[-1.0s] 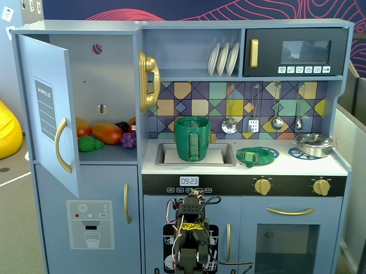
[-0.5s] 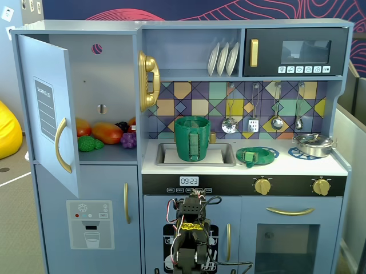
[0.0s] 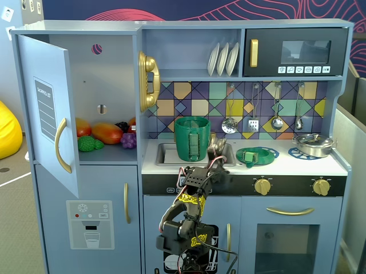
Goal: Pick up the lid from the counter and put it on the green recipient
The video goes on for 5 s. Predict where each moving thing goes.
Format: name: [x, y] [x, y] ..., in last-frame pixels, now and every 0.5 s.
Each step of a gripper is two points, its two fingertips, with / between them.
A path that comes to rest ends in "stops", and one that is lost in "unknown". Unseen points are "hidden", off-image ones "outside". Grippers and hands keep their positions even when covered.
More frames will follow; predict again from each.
green lid: [255, 156] [255, 156] [255, 156] [255, 156] [255, 156] [250, 141] [246, 125] [228, 113] [201, 110] [190, 113] [192, 119]
black robot gripper: [226, 171]/[216, 168] [244, 156]/[229, 152] [252, 154]/[238, 151] [257, 155]/[244, 152] [256, 156]/[246, 155] [252, 142]/[242, 140] [247, 127]/[238, 125] [231, 116]/[221, 114] [206, 113]/[196, 112] [197, 115]/[187, 115] [199, 120]/[188, 120]

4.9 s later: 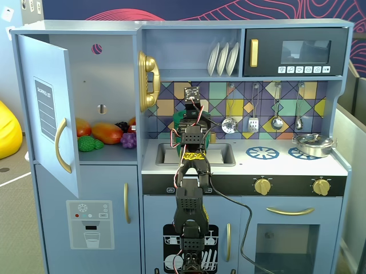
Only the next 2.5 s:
black robot gripper: [198, 119]/[188, 119] [199, 122]/[189, 122] [202, 122]/[184, 120] [203, 124]/[185, 123] [201, 163]/[188, 162] [196, 189]/[190, 188]

